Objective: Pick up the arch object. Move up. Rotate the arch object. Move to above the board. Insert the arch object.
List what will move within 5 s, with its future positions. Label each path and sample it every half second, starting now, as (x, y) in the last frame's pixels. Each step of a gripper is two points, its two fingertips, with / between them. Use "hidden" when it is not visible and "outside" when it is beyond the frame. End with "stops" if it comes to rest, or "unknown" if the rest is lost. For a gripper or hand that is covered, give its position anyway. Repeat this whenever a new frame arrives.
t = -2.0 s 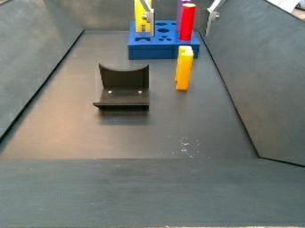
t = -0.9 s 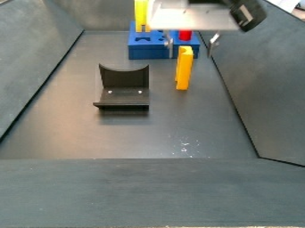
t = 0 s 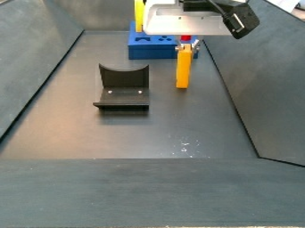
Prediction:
orange arch block: (184, 66) (183, 62) (186, 52) (195, 39) (207, 19) (212, 18) (209, 38) (204, 60) (200, 74) (200, 75) (199, 77)
gripper: (178, 60)/(193, 60) (178, 58)/(192, 58) (179, 45)/(194, 45) (190, 33)/(206, 33) (204, 6)/(223, 6) (208, 1)/(227, 1) (202, 31)/(220, 31) (197, 54)/(214, 54) (194, 71)/(209, 71) (184, 71)/(218, 71) (187, 52)/(223, 53)

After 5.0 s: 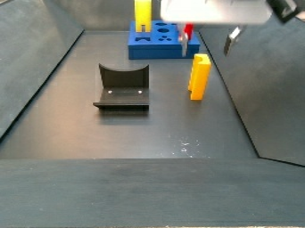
orange arch block: (199, 77) (199, 77) (199, 77) (199, 77) (199, 77) (199, 77) (199, 77) (200, 73) (204, 57) (208, 41) (216, 16)
gripper: (187, 52)/(223, 53) (189, 44)/(227, 47) (190, 41)/(226, 50) (193, 40)/(224, 52) (198, 39)/(219, 54) (202, 38)/(213, 54) (201, 51)/(210, 68) (199, 69)/(204, 80) (203, 59)/(206, 66) (211, 35)/(214, 40) (219, 8)/(224, 12)

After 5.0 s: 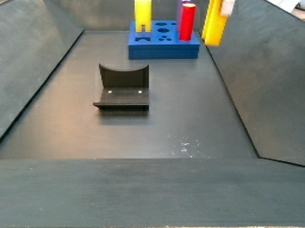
orange arch block: (216, 16) (223, 3) hidden hidden hidden hidden hidden hidden hidden (145, 1) (143, 8)
gripper: (219, 8)/(224, 12) outside outside outside outside outside outside outside outside outside (133, 3)/(145, 3)

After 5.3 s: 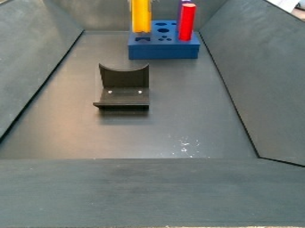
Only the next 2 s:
orange arch block: (141, 12) (142, 17) (143, 22) (145, 29) (146, 37)
gripper: (134, 10)/(146, 10) (135, 16)/(147, 17) (136, 20)/(148, 20) (140, 25)/(151, 24) (141, 35)/(152, 35)

